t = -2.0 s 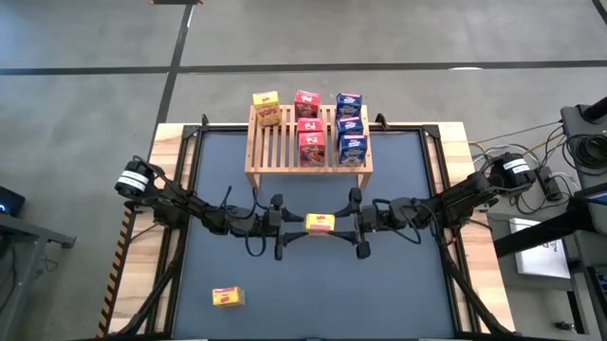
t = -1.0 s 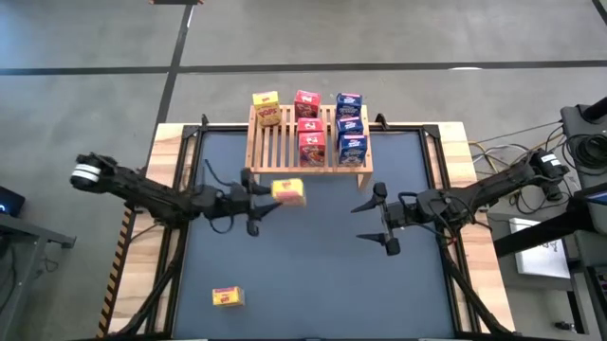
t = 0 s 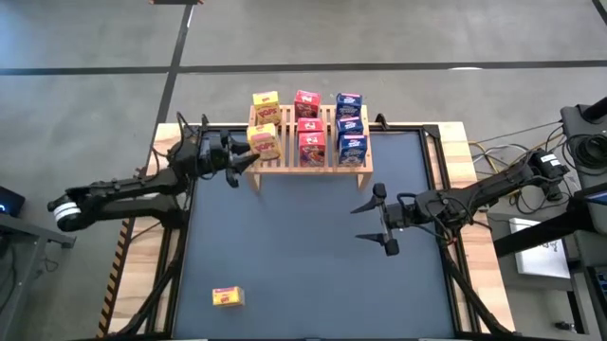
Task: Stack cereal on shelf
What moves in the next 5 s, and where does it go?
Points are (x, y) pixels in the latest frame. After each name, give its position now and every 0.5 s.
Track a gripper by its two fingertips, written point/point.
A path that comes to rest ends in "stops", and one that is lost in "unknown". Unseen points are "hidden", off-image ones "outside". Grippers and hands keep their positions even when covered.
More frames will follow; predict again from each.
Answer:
robot's left gripper: (258, 146)/(260, 154) (263, 147)/(263, 155) (263, 138)/(263, 146) (259, 134)/(260, 141) (260, 134)/(260, 142) (259, 133)/(260, 143) (253, 130)/(254, 141) (237, 150)/(238, 163) (236, 188)/(234, 203) (240, 229)/(241, 246) (243, 264)/(245, 280)

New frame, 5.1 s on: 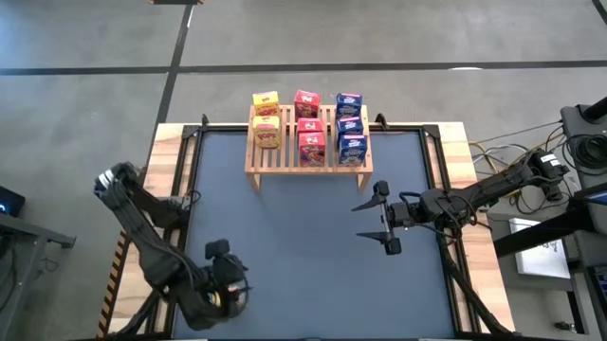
yellow cereal box: (229, 296) (229, 296) (229, 296) (229, 296) (228, 295) (233, 285) (242, 240) (251, 195) (255, 163) (261, 156) (264, 154)
robot's left gripper: (247, 270)/(249, 286) (230, 286)/(235, 306) (217, 286)/(223, 305) (221, 285)/(225, 303) (222, 284)/(224, 300) (230, 277)/(231, 289) (253, 225)/(256, 236) (244, 187)/(247, 198) (243, 156)/(246, 167) (252, 149)/(253, 160) (260, 142)/(260, 153)

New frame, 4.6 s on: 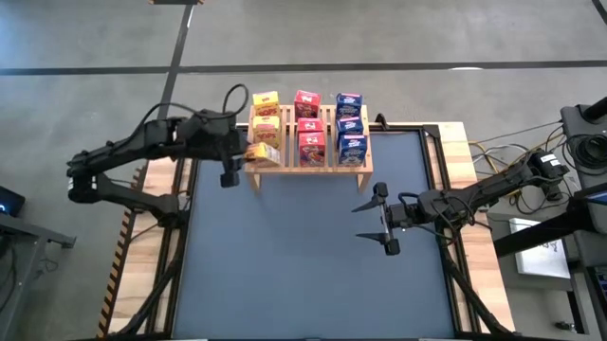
robot's left gripper: (253, 147)/(254, 158) (259, 144)/(259, 154) (259, 143)/(259, 153) (261, 141)/(262, 154) (249, 133)/(251, 147) (236, 137)/(238, 150) (241, 177)/(241, 184) (239, 184)/(239, 189) (237, 187)/(237, 192) (239, 195)/(239, 198) (234, 198)/(234, 198)
robot's right gripper: (356, 234)/(352, 213) (356, 234)/(352, 213) (356, 235)/(352, 214) (356, 235)/(351, 214) (356, 235)/(351, 214) (361, 232)/(357, 211) (383, 216)/(380, 194) (403, 206)/(401, 189) (393, 205)/(393, 196) (389, 206)/(389, 203) (386, 208)/(386, 208)

